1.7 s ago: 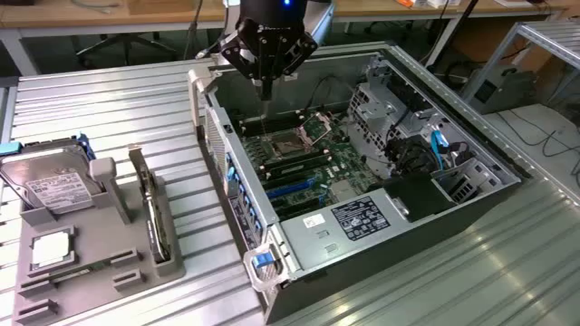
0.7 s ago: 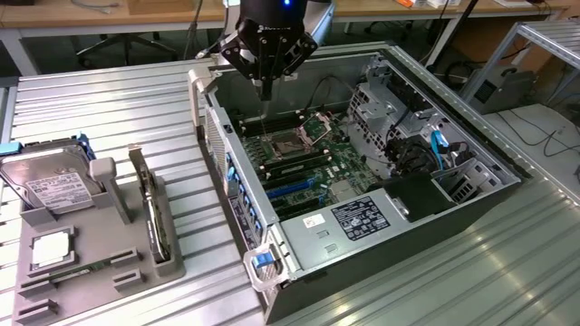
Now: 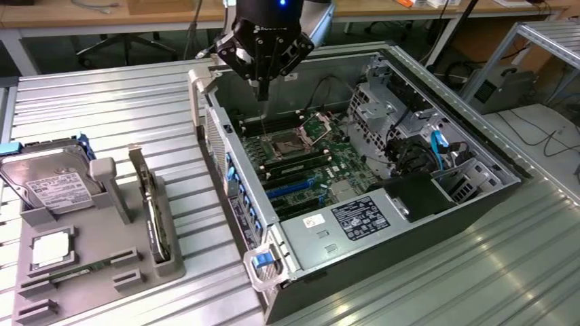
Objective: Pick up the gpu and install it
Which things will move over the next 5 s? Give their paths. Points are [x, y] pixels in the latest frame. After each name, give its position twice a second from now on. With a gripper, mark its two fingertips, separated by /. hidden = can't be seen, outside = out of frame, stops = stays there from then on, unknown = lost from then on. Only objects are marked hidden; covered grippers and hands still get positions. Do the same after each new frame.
black two-finger gripper: [260, 100]/[266, 100] [249, 101]/[254, 101] [237, 103]/[243, 103] [226, 105]/[232, 105] [214, 107]/[221, 107] [202, 110]/[208, 109] [190, 112]/[196, 112] [178, 115]/[185, 114] [168, 117]/[175, 116] [158, 119]/[165, 118] [147, 121]/[154, 120]

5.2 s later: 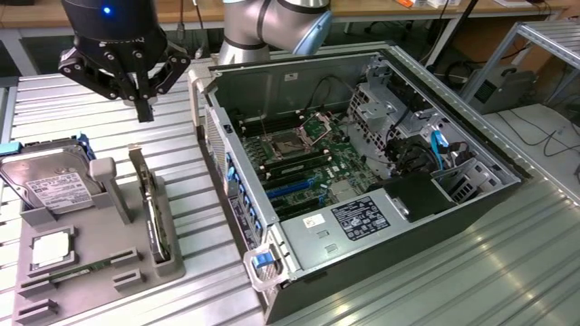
black two-finger gripper: [143, 121]/[150, 120] [136, 123]/[144, 122] [129, 124]/[137, 123] [124, 125]/[132, 124] [120, 125]/[128, 124] [117, 126]/[126, 125] [118, 129]/[126, 129] [118, 136]/[127, 135] [119, 142]/[128, 141] [120, 148]/[129, 147] [121, 152]/[130, 151]

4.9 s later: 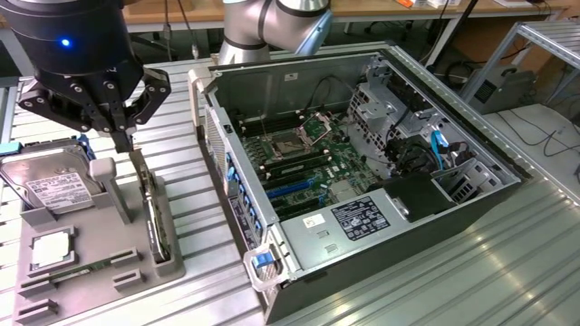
black two-finger gripper: [121, 151]/[130, 150] [121, 153]/[130, 152] [119, 154]/[131, 153] [115, 155]/[136, 152] [111, 156]/[140, 151] [112, 160]/[143, 155] [113, 164]/[145, 159] [114, 169]/[147, 162] [116, 173]/[148, 167] [118, 177]/[150, 172] [121, 185]/[152, 179]

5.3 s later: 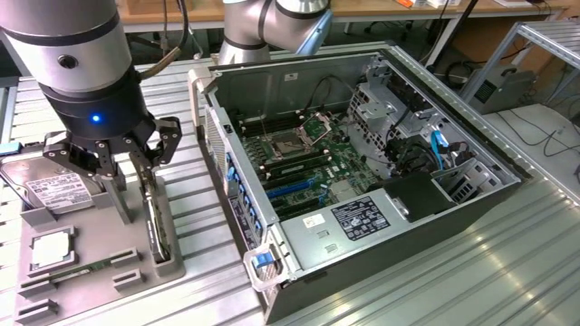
black two-finger gripper: [122, 190]/[153, 184] [124, 194]/[154, 189] [125, 198]/[155, 192] [126, 200]/[155, 195] [126, 203]/[156, 197] [127, 206]/[157, 200] [128, 209]/[158, 203] [130, 212]/[159, 206] [131, 215]/[160, 208] stops

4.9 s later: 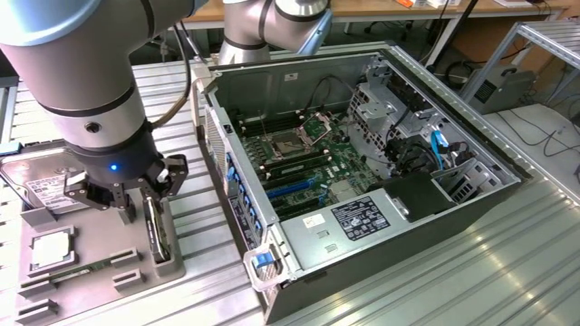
black two-finger gripper: [131, 217]/[160, 211] [133, 220]/[162, 215] [134, 223]/[163, 217] [135, 226]/[163, 219] [136, 227]/[164, 220] [137, 228]/[164, 221] stops

